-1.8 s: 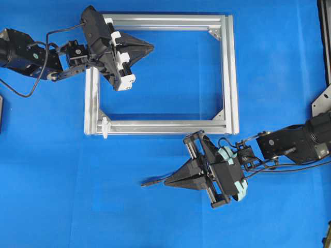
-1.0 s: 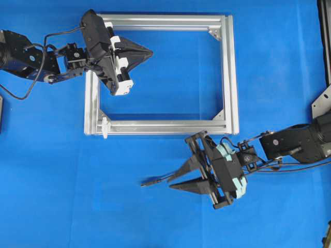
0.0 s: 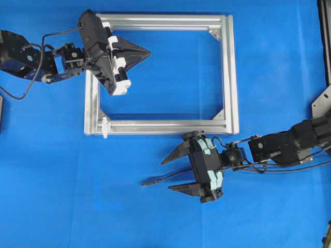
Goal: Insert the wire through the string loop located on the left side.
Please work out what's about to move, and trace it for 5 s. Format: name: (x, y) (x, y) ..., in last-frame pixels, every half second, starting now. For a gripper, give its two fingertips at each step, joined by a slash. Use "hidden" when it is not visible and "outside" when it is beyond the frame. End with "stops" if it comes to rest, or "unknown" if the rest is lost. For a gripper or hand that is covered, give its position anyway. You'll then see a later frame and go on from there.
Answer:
black wire with plug: (236, 170) (236, 170) (235, 172) (235, 172) (236, 172) (236, 172) (235, 166) (233, 153) (231, 142) (228, 143) (222, 148)
robot's right gripper: (170, 191)/(164, 163) (170, 189)/(165, 166) (167, 178)/(167, 178) (169, 179)/(169, 179) (171, 179)/(170, 178) (171, 179)/(171, 178) (171, 179)/(171, 178) (167, 165)/(167, 165) (163, 130)/(163, 129) (158, 129)/(158, 129) (140, 133)/(140, 132)

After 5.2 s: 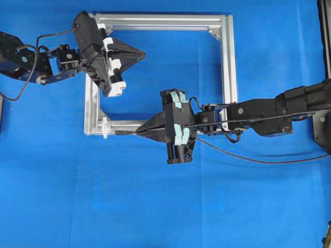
black wire with plug: (220, 149) (220, 149) (220, 149) (220, 149) (216, 149) (210, 150) (205, 150) stops
robot's left gripper: (145, 55)/(145, 57) (145, 55)/(145, 57) (144, 55)/(145, 57) (143, 55)/(144, 57) (143, 56)/(144, 58) (143, 56)/(144, 58) (142, 57)/(143, 59) (115, 63)/(116, 65) (87, 68)/(87, 70) (91, 98)/(91, 100) (91, 126)/(91, 128)
robot's right gripper: (139, 132)/(139, 132) (139, 133)/(139, 132) (139, 133)/(139, 132) (139, 132)/(139, 132) (134, 133)/(134, 132) (116, 131)/(116, 130) (110, 130)/(110, 130) stops

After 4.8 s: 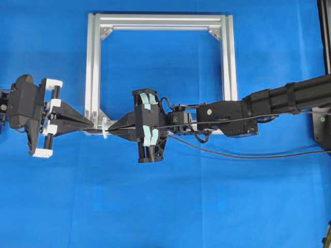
black wire with plug: (205, 150) (205, 150) (205, 150) (205, 150) (205, 150) (205, 150) (205, 150) (205, 150) (200, 151) (194, 152) (186, 150)
robot's left gripper: (91, 126)/(91, 128) (91, 126)/(90, 129) (93, 110)/(88, 145) (97, 115)/(93, 147) (100, 116)/(96, 148) (100, 117)/(96, 147) (99, 130)/(98, 135) (99, 130)/(99, 135) (97, 130)/(97, 135) (71, 128)/(70, 133) (51, 125)/(50, 129)
robot's right gripper: (110, 130)/(110, 130) (110, 130)/(110, 130) (110, 130)/(110, 130) (110, 130)/(110, 129) (110, 130)/(110, 129) (110, 130)/(110, 130) (111, 130)/(111, 129) (112, 131)/(112, 129) (114, 146)/(115, 115) (121, 147)/(121, 116) (124, 147)/(124, 116)

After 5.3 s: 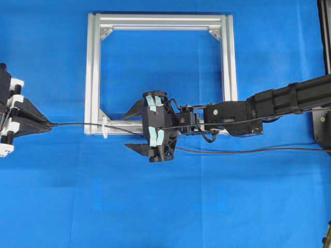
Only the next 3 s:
black wire with plug: (181, 149) (181, 149) (190, 152) stops
robot's left gripper: (51, 125)/(50, 129) (50, 125)/(49, 130) (50, 115)/(47, 141) (49, 114)/(45, 140) (44, 109)/(37, 136) (43, 106)/(35, 134) (43, 106)/(35, 134)
robot's right gripper: (124, 147)/(124, 116) (123, 147)/(124, 116) (123, 147)/(124, 116) (120, 145)/(120, 113) (120, 140)/(121, 104) stops

